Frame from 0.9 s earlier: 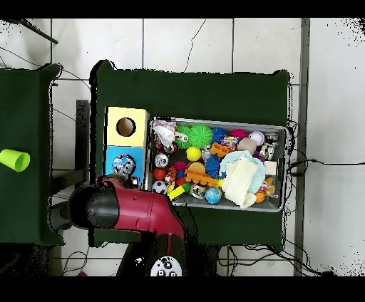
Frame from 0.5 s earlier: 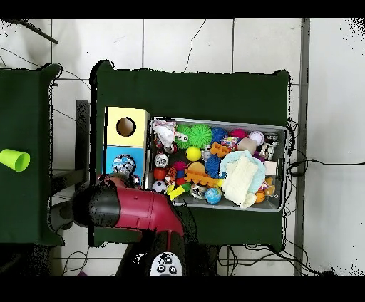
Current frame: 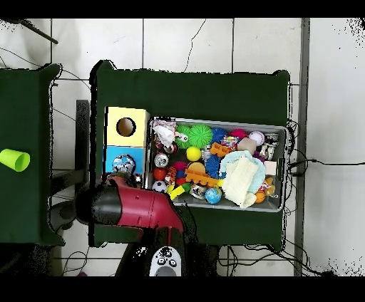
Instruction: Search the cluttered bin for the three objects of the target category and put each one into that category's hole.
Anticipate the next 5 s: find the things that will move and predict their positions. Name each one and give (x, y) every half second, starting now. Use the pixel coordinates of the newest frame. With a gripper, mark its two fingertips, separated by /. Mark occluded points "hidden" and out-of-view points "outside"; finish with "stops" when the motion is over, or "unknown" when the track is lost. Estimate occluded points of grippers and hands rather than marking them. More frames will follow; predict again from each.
gripper: (131, 172)/(131, 172) (131, 174)/(131, 174) (127, 176)/(127, 176) (126, 177)/(126, 177) (126, 176)/(126, 176) (129, 174)/(129, 174) (130, 169)/(130, 169) (126, 165)/(126, 165) (127, 164)/(127, 164) (133, 162)/(133, 162) (136, 159)/(136, 159)

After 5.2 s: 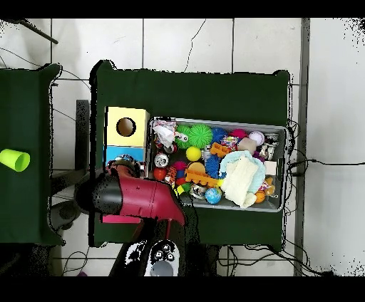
blue plastic cup: hidden hidden hidden hidden hidden hidden hidden (0, 103) (4, 115) (11, 130) (14, 139)
gripper: (136, 160)/(136, 160) (134, 161)/(134, 161) (130, 162)/(130, 162) (127, 162)/(127, 162) (129, 161)/(129, 161) (133, 160)/(133, 160) (133, 159)/(133, 159) (134, 159)/(134, 159) (134, 158)/(134, 158) (133, 157)/(133, 157) (145, 148)/(145, 148)

